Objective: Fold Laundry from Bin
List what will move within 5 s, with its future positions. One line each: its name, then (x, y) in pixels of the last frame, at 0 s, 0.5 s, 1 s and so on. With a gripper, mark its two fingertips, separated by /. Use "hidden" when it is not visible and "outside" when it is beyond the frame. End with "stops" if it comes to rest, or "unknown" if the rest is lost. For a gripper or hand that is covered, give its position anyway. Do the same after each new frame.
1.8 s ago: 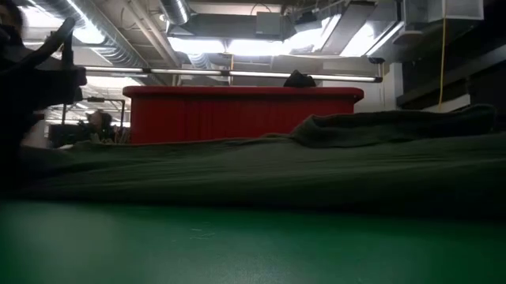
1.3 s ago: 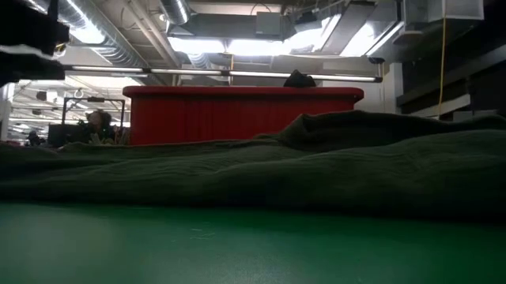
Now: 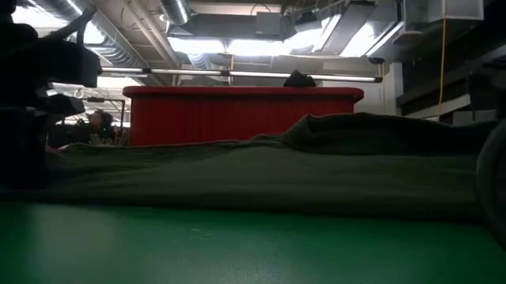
left gripper: (38, 186)/(28, 185) (0, 170)/(0, 166) outside (41, 125)/(28, 124) (73, 138)/(63, 135) (106, 130)/(93, 131) (104, 121)/(86, 126) (108, 137)/(93, 142) (100, 149)/(79, 160) (78, 170)/(60, 172) (69, 165)/(61, 166)
right gripper: (504, 181)/(504, 183) outside outside outside (474, 99)/(504, 118) (401, 102)/(484, 122) (397, 103)/(479, 124) (394, 103)/(476, 124) (392, 103)/(474, 123) (390, 102)/(472, 121) (387, 101)/(469, 118)

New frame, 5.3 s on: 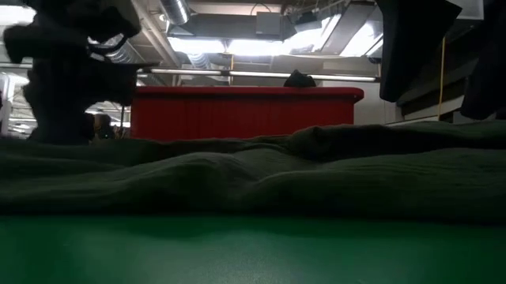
dark green garment: (273, 175) (257, 163) (262, 144) (288, 135) (334, 129) (356, 138) (370, 130) (373, 142) (375, 143) (377, 131) (378, 136)
left gripper: (67, 158)/(59, 159) (85, 110)/(77, 112) (126, 45)/(120, 46) (204, 13)/(198, 14) (316, 21)/(310, 22) (368, 59)/(362, 62) (404, 23)/(399, 26) (392, 57)/(387, 59) (391, 61)/(386, 63) (413, 24)/(409, 27) (381, 25)/(367, 34)
right gripper: (387, 101)/(469, 118) (387, 101)/(469, 118) (331, 26)/(388, 33) outside outside outside outside outside outside outside outside

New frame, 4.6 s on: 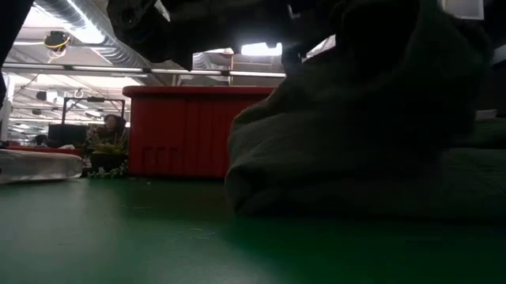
dark green garment: (378, 128) (378, 138) (379, 148) (379, 158) stops
left gripper: (419, 16)/(414, 19) (372, 27)/(355, 38) (325, 38)/(296, 56) (278, 49)/(237, 75) (271, 48)/(233, 74) (266, 42)/(229, 68) (266, 42)/(229, 66) (267, 43)/(229, 66) stops
right gripper: outside outside outside outside outside outside (466, 92)/(504, 96) (465, 84)/(504, 89) (455, 78)/(504, 84) (443, 101)/(494, 105) (441, 112)/(478, 115)

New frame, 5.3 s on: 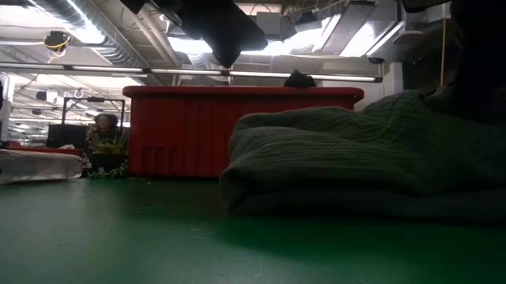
dark green garment: (379, 158) (381, 155) (380, 156) (379, 156) (379, 158) (379, 159) (379, 160) (379, 166) (379, 172) stops
left gripper: (266, 46)/(228, 68) (244, 67)/(248, 100) (242, 114)/(242, 134) (240, 160)/(236, 167) (246, 146)/(245, 152) (253, 131)/(254, 137) (259, 117)/(263, 122) (261, 134)/(262, 139) (264, 152)/(261, 156) (267, 131)/(264, 136) (264, 89)/(261, 96)
right gripper: (459, 114)/(473, 116) (492, 112)/(501, 114) (499, 107)/(504, 110) (504, 103)/(504, 106) outside outside outside outside (486, 130)/(498, 133) (486, 113)/(499, 115) outside

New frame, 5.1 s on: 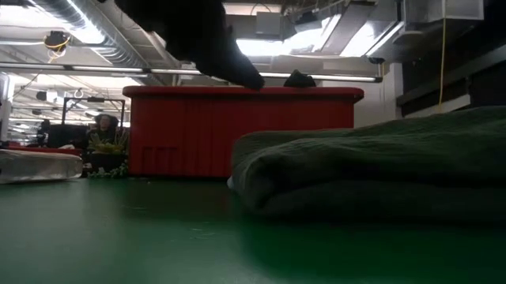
left gripper: (263, 81)/(259, 89) (268, 53)/(229, 68) (271, 36)/(211, 55) (271, 35)/(211, 54) (275, 17)/(212, 45) (285, 6)/(214, 46) (280, 130)/(254, 148) (264, 188)/(255, 196) (245, 178)/(234, 185) (214, 68)/(188, 94) (211, 32)/(172, 53)

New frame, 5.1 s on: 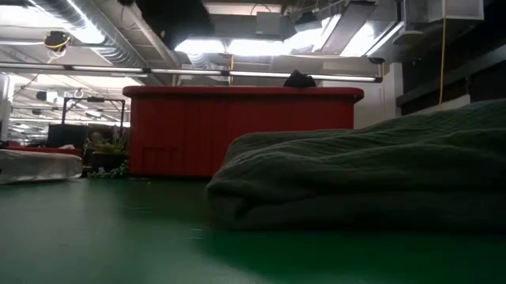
dark green garment: (368, 173) (368, 173) (368, 173) (368, 173) (368, 173) (368, 173) (368, 173) (352, 171) (326, 166) (317, 166) (319, 165)
left gripper: (213, 32)/(172, 50) (217, 63)/(178, 65) (225, 69)/(218, 74) (229, 78)/(224, 84) (210, 100)/(196, 125) (213, 131)/(201, 147) (216, 161)/(205, 169) (182, 168)/(172, 171) (145, 164)/(135, 166) (132, 164)/(123, 166) (136, 164)/(126, 166)
right gripper: outside (412, 58)/(419, 62) (370, 59)/(377, 63) (372, 57)/(379, 61) (376, 88)/(384, 93) (412, 80)/(435, 99) (448, 73)/(486, 104) outside outside (496, 87)/(504, 91) (478, 67)/(492, 75)

